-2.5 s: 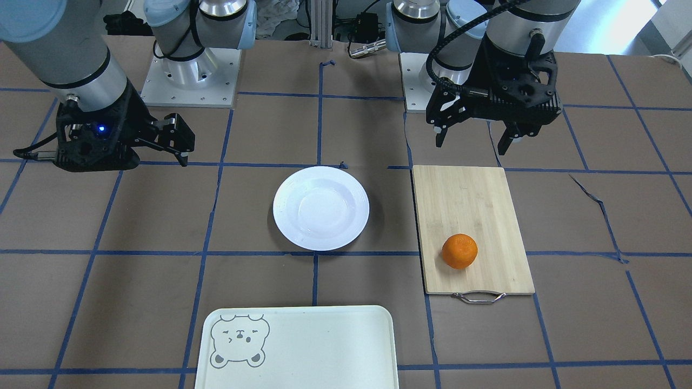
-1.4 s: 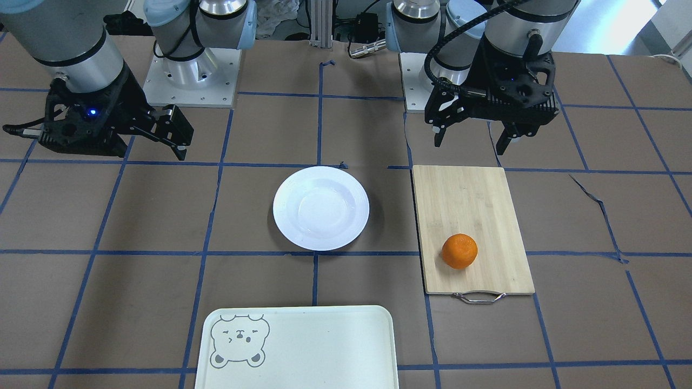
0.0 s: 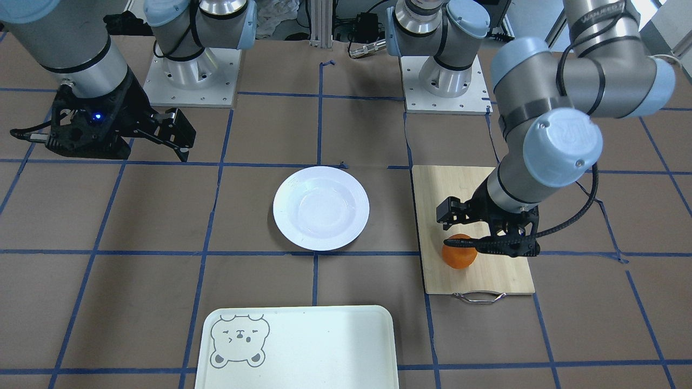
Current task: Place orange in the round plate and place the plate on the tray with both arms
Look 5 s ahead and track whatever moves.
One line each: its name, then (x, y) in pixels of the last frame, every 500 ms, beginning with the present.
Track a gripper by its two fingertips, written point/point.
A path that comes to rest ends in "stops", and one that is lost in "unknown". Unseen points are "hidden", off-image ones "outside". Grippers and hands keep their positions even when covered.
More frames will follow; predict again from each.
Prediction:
orange: (460, 251) (454, 250) (449, 249) (417, 237) (361, 215) (324, 202) stops
robot's left gripper: (493, 225)/(448, 222) (484, 247)/(444, 245) (474, 248)/(444, 246) (435, 228)/(404, 225) (357, 193)/(327, 193) (342, 198)/(309, 198) (368, 199)/(327, 201) (399, 148)/(349, 150) (421, 122)/(369, 125) (458, 123)/(406, 126) (488, 130)/(434, 126)
robot's right gripper: (185, 159)/(131, 156) (183, 159)/(129, 156) (182, 159)/(128, 156) (182, 160)/(128, 157) (180, 161)/(127, 157) (184, 163)/(131, 159) (185, 170)/(134, 167) (203, 199)/(156, 198) (244, 208)/(205, 211) (279, 213)/(246, 221) (307, 212)/(276, 224)

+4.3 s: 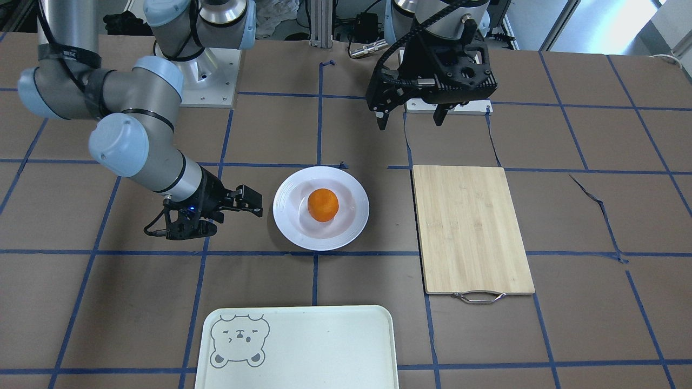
orange: (322, 204) (322, 204) (322, 204) (322, 204) (322, 205) (323, 213) (326, 224) (328, 243) (324, 275) (319, 318) (315, 360)
white round plate: (321, 207) (321, 207) (321, 207) (321, 207) (321, 208) (322, 214) (322, 222) (322, 242) (319, 272) (315, 310) (311, 349)
robot's left gripper: (435, 119)/(384, 124) (480, 129)/(426, 125) (493, 129)/(440, 126) (512, 119)/(461, 122) (514, 113)/(462, 116) (514, 110)/(462, 112) (519, 113)/(466, 117) (503, 126)/(450, 128) stops
robot's right gripper: (261, 213)/(226, 218) (299, 210)/(268, 221) (308, 214)/(278, 225) (307, 217)/(282, 226) (303, 220)/(285, 227) (298, 223)/(292, 225) (295, 229)/(292, 230) (297, 244)/(294, 245) (277, 297)/(274, 298) (272, 363)/(270, 363) (274, 385)/(271, 385)

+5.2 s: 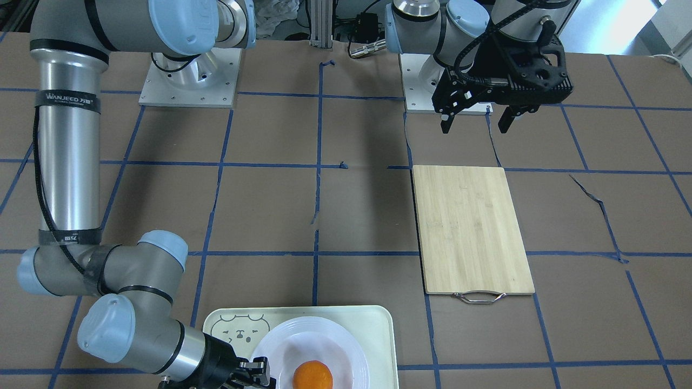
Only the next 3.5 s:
robot's right gripper: (274, 385)/(271, 386) (271, 385)/(267, 386) (262, 382)/(226, 387) (220, 315)/(172, 317) (195, 191)/(141, 190) (178, 163)/(120, 158) (173, 164)/(114, 155) (172, 163)/(112, 154)

